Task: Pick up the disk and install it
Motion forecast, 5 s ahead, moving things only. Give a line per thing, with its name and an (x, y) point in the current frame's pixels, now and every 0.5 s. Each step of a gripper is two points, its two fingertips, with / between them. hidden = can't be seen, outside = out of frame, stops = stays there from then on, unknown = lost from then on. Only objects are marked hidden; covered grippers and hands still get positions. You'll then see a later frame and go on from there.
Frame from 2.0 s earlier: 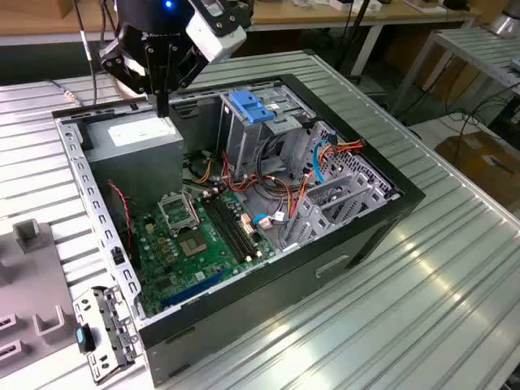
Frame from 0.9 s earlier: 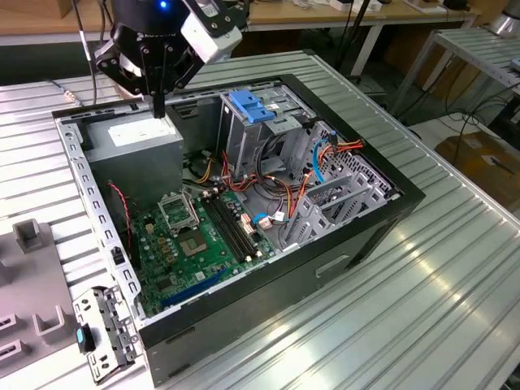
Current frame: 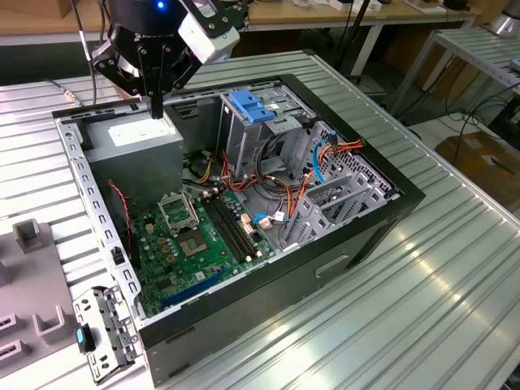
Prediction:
gripper: (159, 117)/(158, 117) (157, 118)/(157, 118) (155, 119)/(154, 119) (152, 119)/(152, 119) (149, 120)/(149, 120) (147, 121)/(146, 121) (143, 122)/(143, 122) (140, 123)/(139, 123) (137, 124)/(137, 124) (134, 125)/(133, 125) (129, 126)/(129, 126)

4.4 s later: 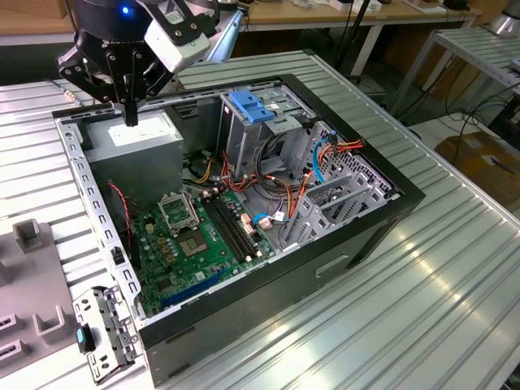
gripper: (135, 125)/(134, 125) (130, 126)/(130, 126) (125, 127)/(125, 127) (120, 128)/(120, 128) (116, 129)/(116, 129) (108, 131)/(108, 131) (103, 132)/(102, 133) (95, 134)/(94, 134) (88, 136)/(88, 136) (83, 137)/(82, 137) (75, 139)/(75, 139)

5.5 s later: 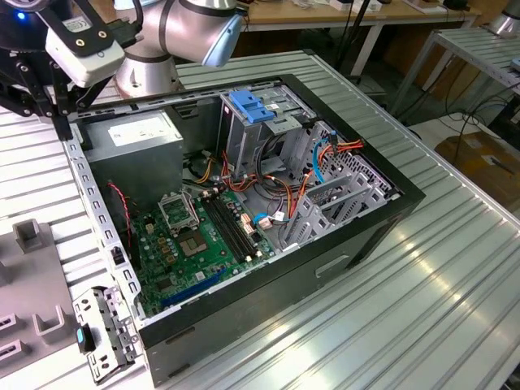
gripper: (69, 140)/(68, 140) (62, 142)/(61, 142) (55, 143)/(54, 144) (50, 145)/(49, 145) (43, 146)/(43, 146) (37, 148)/(36, 148) (28, 150)/(28, 150) (22, 151)/(21, 151) (14, 153)/(13, 153) (7, 155)/(7, 155) outside

